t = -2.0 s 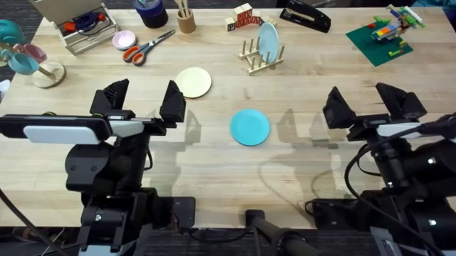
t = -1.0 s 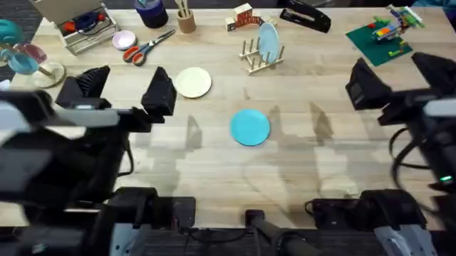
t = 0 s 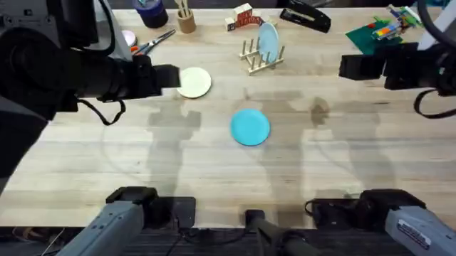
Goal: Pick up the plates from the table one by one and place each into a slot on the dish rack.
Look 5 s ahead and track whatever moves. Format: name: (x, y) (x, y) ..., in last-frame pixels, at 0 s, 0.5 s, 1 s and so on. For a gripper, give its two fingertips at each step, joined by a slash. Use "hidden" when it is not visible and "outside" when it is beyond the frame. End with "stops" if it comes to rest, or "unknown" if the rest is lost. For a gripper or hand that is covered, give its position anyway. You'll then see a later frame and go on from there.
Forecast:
robot's left gripper: (143, 83)/(169, 80) (198, 83)/(199, 83) (224, 106)/(224, 106) (241, 117)/(241, 117) (240, 124)/(240, 124) (243, 127)/(243, 127) stops
robot's right gripper: (347, 65)/(390, 62) (347, 65)/(390, 62) (347, 65)/(390, 62) (347, 65)/(390, 62) (347, 65)/(390, 62) (347, 65)/(390, 62) (344, 69)/(386, 66) (302, 92)/(327, 93) (285, 101)/(306, 103) (270, 112)/(289, 112) (252, 121)/(268, 121)

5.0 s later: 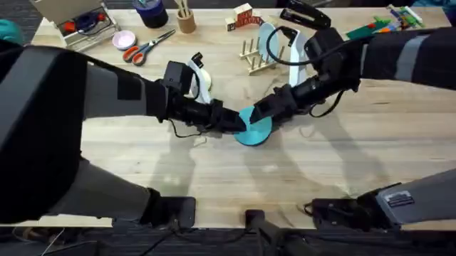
turquoise plate: (252, 126) (252, 124) (264, 91) (275, 59) (287, 26) (294, 2) (283, 11) (272, 21) (265, 28) (263, 36) (261, 40)
robot's left gripper: (244, 127)/(244, 127) (243, 126)/(243, 126) (224, 122)/(224, 122) (182, 104)/(198, 105) (163, 89)/(201, 91) stops
robot's right gripper: (252, 121)/(268, 121) (259, 120)/(259, 120) (273, 86)/(273, 86) (305, 43)/(305, 43) (319, 1)/(319, 1) outside outside (276, 12)/(276, 12) (270, 20)/(270, 20) (267, 27)/(267, 27) (266, 33)/(266, 33)

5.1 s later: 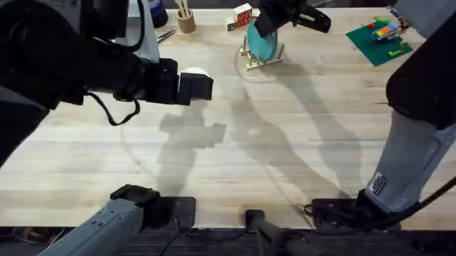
turquoise plate: (261, 40) (268, 19) (268, 14) (268, 14) (266, 27) (266, 33) (265, 38) (265, 40) stops
robot's right gripper: (266, 33)/(266, 33) (274, 11)/(274, 11) (275, 6)/(275, 6) (277, 5)/(277, 5) (273, 16)/(273, 16) (271, 24)/(271, 24) (269, 29)/(269, 29) (267, 30)/(271, 29) (267, 18)/(279, 14) outside (280, 19)/(322, 6)

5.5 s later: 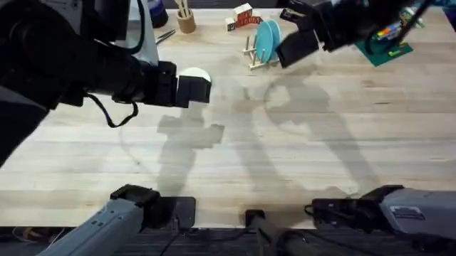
robot's left gripper: (159, 91)/(198, 93) (170, 83)/(170, 83) (170, 60)/(170, 60) (177, 65)/(177, 65) (181, 72)/(181, 72) (185, 78)/(185, 78) stops
robot's right gripper: (287, 62)/(324, 47) (283, 75)/(317, 60) stops

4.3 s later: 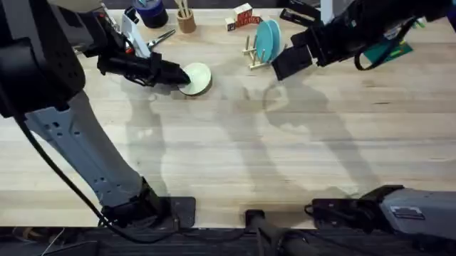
robot's right gripper: (283, 75)/(317, 62) (283, 75)/(317, 62) (283, 75)/(317, 62) (283, 74)/(317, 62) (267, 73)/(300, 66) (262, 66)/(294, 60) (239, 70)/(269, 65) (214, 68)/(240, 69) (199, 67)/(226, 73) (195, 66)/(220, 75) (195, 70)/(207, 75)

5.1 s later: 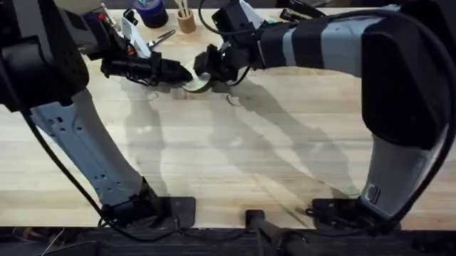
cream plate: (197, 75) (195, 73) (194, 68) (229, 55) (271, 52) (298, 35) (315, 0) (309, 2) (303, 4) (297, 7) (289, 19)
robot's left gripper: (190, 75)/(190, 75) (189, 74)/(189, 74) (185, 70)/(185, 70) (189, 52)/(189, 52) (188, 61)/(188, 61) (159, 56)/(202, 72) stops
robot's right gripper: (200, 73)/(206, 76) (201, 71)/(201, 71) (202, 63)/(202, 63) (236, 48)/(236, 48) (279, 52)/(280, 52) (305, 28)/(305, 28) outside outside outside outside (294, 11)/(294, 11)

